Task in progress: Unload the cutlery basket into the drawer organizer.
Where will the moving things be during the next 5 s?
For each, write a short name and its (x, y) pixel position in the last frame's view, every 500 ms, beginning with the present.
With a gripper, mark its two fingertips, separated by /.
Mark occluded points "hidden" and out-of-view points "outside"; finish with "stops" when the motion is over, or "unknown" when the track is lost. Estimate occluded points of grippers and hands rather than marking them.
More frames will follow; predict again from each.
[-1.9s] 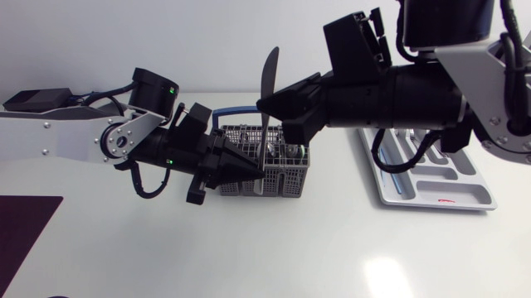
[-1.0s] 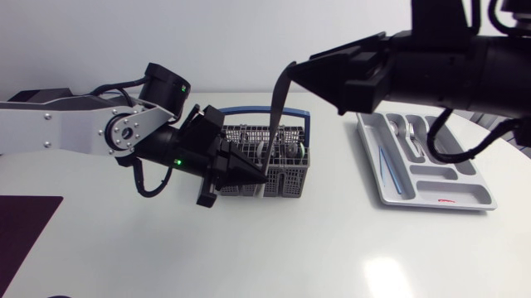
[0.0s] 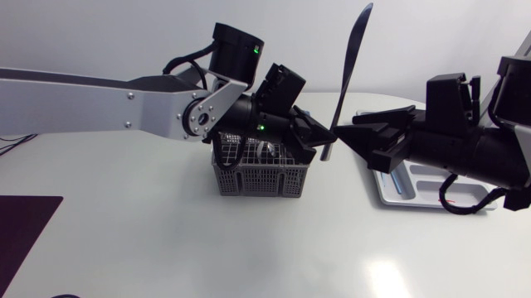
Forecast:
long steel table knife: (346, 82) (352, 84) (354, 85) (363, 85) (419, 90) (453, 99) (456, 114) (455, 130) (450, 137) (439, 146) (439, 146)
robot's left gripper: (335, 145)/(336, 147) (338, 147)/(340, 149) (341, 149)/(343, 151) (340, 146)/(346, 152) (311, 120)/(336, 141) (273, 119)/(297, 144) (262, 127)/(283, 155) (249, 135)/(268, 165) (248, 130)/(267, 161) (250, 127)/(269, 159) (256, 144)/(275, 176)
robot's right gripper: (331, 130)/(352, 120) (332, 130)/(348, 123) (330, 126)/(335, 124) (331, 124)/(332, 124) (382, 122)/(383, 122) (452, 119)/(453, 119) (461, 131)/(462, 131) (450, 147)/(451, 147) (444, 155)/(451, 155) (443, 138)/(466, 138) (399, 141)/(422, 135)

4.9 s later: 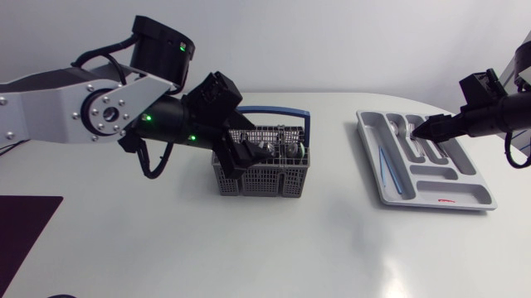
small silver butter knife: (261, 160) hidden hidden hidden (261, 160) (261, 160) (261, 160) (261, 159) (260, 146) (279, 122) (350, 119)
robot's left gripper: (254, 134)/(272, 167) (255, 136)/(282, 162) (241, 131)/(269, 155) (222, 123)/(251, 144) (203, 126)/(232, 146) (197, 129)/(224, 151) (212, 137)/(235, 164) (219, 143)/(242, 173) (220, 146)/(242, 175) (222, 149)/(244, 178) (225, 150)/(247, 180)
robot's right gripper: (410, 136)/(433, 131) (370, 158)/(392, 147) (318, 165)/(340, 154) (265, 158)/(292, 149) (245, 148)/(272, 145) (250, 146)/(265, 146) (256, 149)/(266, 149) (259, 148)/(261, 148) (256, 136)/(256, 136) (263, 111)/(263, 111) (372, 92)/(372, 92)

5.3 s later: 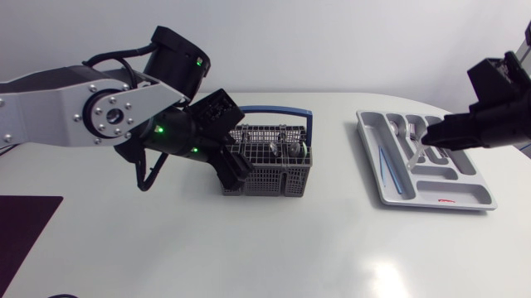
small silver butter knife: (417, 154) (450, 177) (457, 188) (454, 197) stops
small steel spoon: (274, 157) (274, 157) hidden hidden (274, 157) (274, 157) (274, 157) (275, 152) (276, 135) (278, 125) (302, 173)
robot's left gripper: (233, 148)/(255, 179) (235, 148)/(256, 180) (238, 150)/(259, 181) (256, 154)/(281, 179) (253, 150)/(283, 159) (264, 147)/(287, 148) (273, 156)/(280, 157) (279, 156)/(281, 156) (282, 129)/(284, 129) (277, 129)/(278, 129) (303, 173)/(304, 174)
robot's right gripper: (421, 144)/(421, 144) (453, 169)/(453, 169) (452, 185)/(452, 185) (435, 196)/(455, 193) (430, 181)/(459, 176) (414, 178)/(443, 172) (401, 175)/(430, 169) (399, 175)/(427, 168) (393, 170)/(422, 162) (374, 161)/(401, 146) (343, 200)/(358, 170)

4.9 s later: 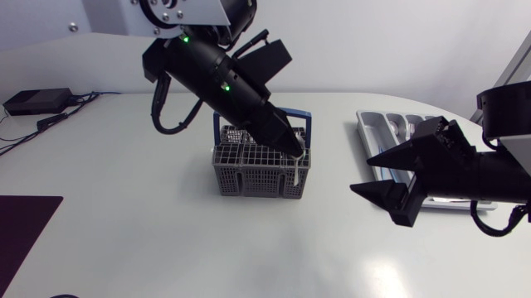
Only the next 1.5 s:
small steel spoon: (297, 163) (319, 213) (319, 219) (319, 224)
robot's left gripper: (299, 162)/(300, 163) (316, 220)/(316, 222) (316, 229)/(316, 231) (317, 236)/(318, 238)
robot's right gripper: (348, 191)/(366, 164) (322, 233)/(328, 194) (317, 248)/(317, 227) (314, 239)/(314, 233)

